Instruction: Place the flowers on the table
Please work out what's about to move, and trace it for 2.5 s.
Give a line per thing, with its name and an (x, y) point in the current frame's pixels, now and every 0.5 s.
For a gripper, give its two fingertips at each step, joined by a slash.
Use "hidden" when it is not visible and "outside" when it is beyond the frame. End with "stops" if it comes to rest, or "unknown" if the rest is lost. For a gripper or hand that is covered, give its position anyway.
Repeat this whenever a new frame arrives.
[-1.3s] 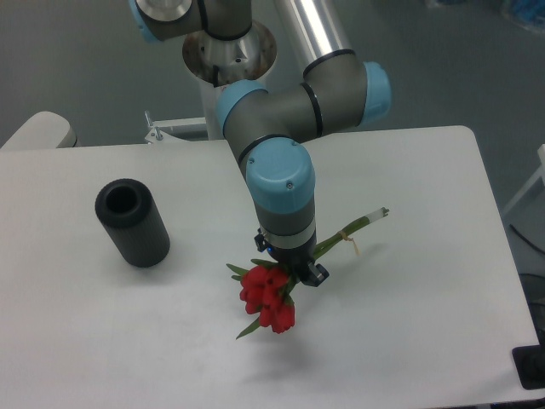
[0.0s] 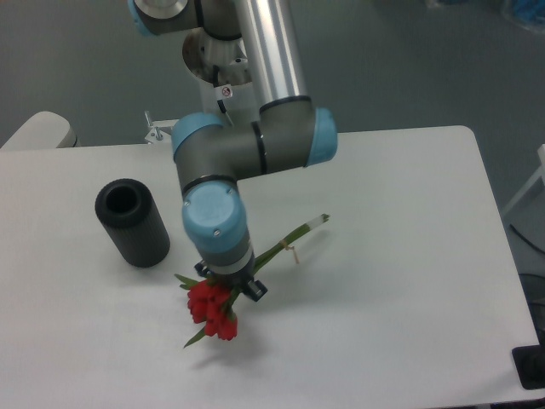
red tulip bouquet: (233, 287) (216, 303) (218, 320) stops
gripper: (242, 283)/(242, 283) (225, 301)/(223, 299) (235, 325)/(212, 302) (256, 333)/(221, 301) (291, 330)/(254, 296) (334, 313)/(298, 276)

